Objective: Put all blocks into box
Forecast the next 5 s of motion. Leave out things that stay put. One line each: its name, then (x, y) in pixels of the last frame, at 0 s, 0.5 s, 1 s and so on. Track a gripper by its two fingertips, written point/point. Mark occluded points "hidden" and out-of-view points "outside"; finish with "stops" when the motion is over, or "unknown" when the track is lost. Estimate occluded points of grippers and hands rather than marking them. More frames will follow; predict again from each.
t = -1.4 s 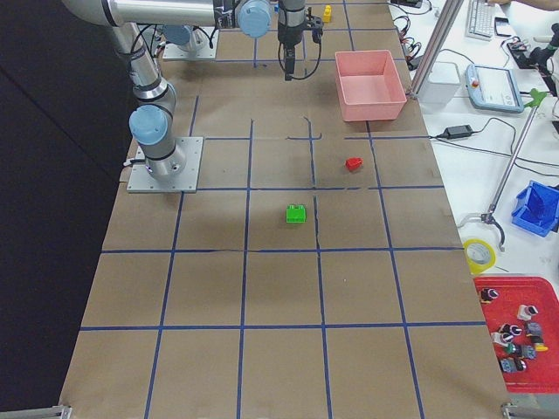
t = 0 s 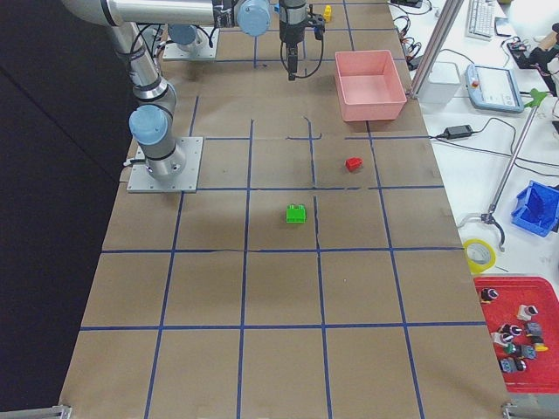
robot's left gripper: outside outside outside outside outside outside (298, 1)/(285, 6) (292, 8)/(279, 13) stops
robot's right gripper: (291, 65)/(292, 81) (291, 66)/(292, 82) (291, 70)/(294, 86) (293, 99)/(299, 117) (296, 149)/(302, 169) (298, 174)/(303, 195) (300, 190)/(303, 212) (299, 199)/(300, 221) (297, 203)/(298, 224) (296, 205)/(297, 224) (296, 207)/(297, 222)

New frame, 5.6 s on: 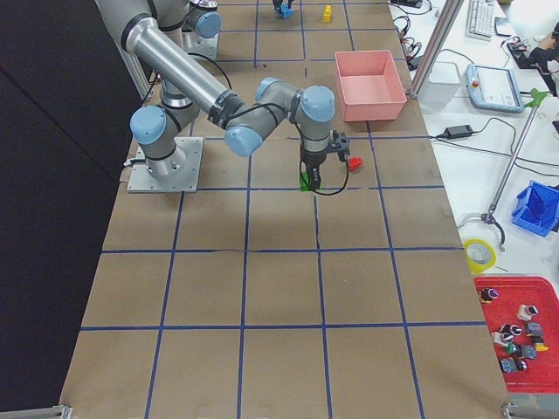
green block: (309, 182) (329, 145) (349, 108) (368, 72) (372, 85) (372, 98) stops
blue block: (284, 10) hidden hidden hidden hidden hidden hidden hidden (356, 72) stops
robot's left gripper: (290, 13)/(281, 16) outside/(289, 1) outside outside outside (354, 8)/(356, 14) (360, 36)/(363, 43) (359, 61)/(362, 69) (361, 51)/(366, 63) (362, 17)/(367, 28) outside
robot's right gripper: (308, 176)/(311, 191) (330, 122)/(335, 135) (343, 79)/(349, 90) (367, 63)/(374, 73) (372, 59)/(383, 73) (370, 67)/(381, 82) (357, 97)/(365, 114) (353, 126)/(360, 143) (356, 142)/(364, 159) (354, 150)/(363, 167) (348, 156)/(356, 173)

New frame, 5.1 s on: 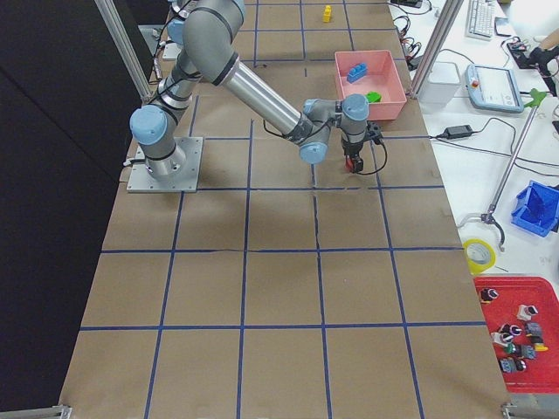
red block: (354, 163) (359, 151) (364, 138) (368, 125) (363, 109) (358, 93) (355, 83) stops
robot's left gripper: outside outside outside outside outside (337, 2)/(321, 2) (336, 10)/(319, 9) (336, 15)/(320, 15) (334, 19)/(319, 19) (331, 20)/(322, 20) (337, 10)/(331, 10)
robot's right gripper: (347, 156)/(355, 173) (346, 159)/(351, 171) (352, 154)/(356, 160) (362, 115)/(366, 121) (366, 69)/(368, 75) (362, 59)/(367, 72) (361, 58)/(367, 75) (348, 62)/(355, 78) (317, 46)/(321, 62) (285, 57)/(288, 73) (285, 54)/(288, 70)

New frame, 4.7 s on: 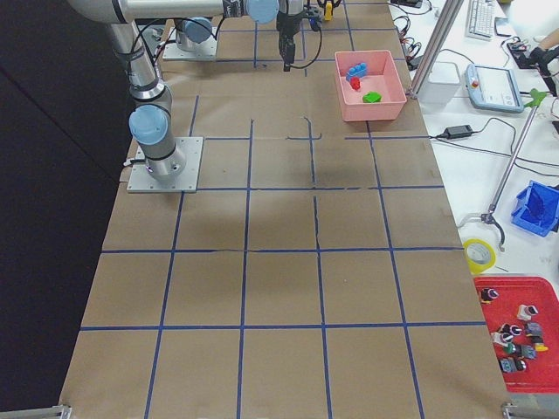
yellow block: (328, 12) hidden hidden hidden hidden (353, 62) (350, 83) (352, 92) (354, 99) stops
robot's left gripper: (332, 18)/(326, 18) outside/(334, 0) outside (352, 2)/(350, 5) (359, 33)/(359, 36) (360, 59)/(361, 63) (365, 46)/(367, 56) (353, 2)/(356, 11) outside outside outside

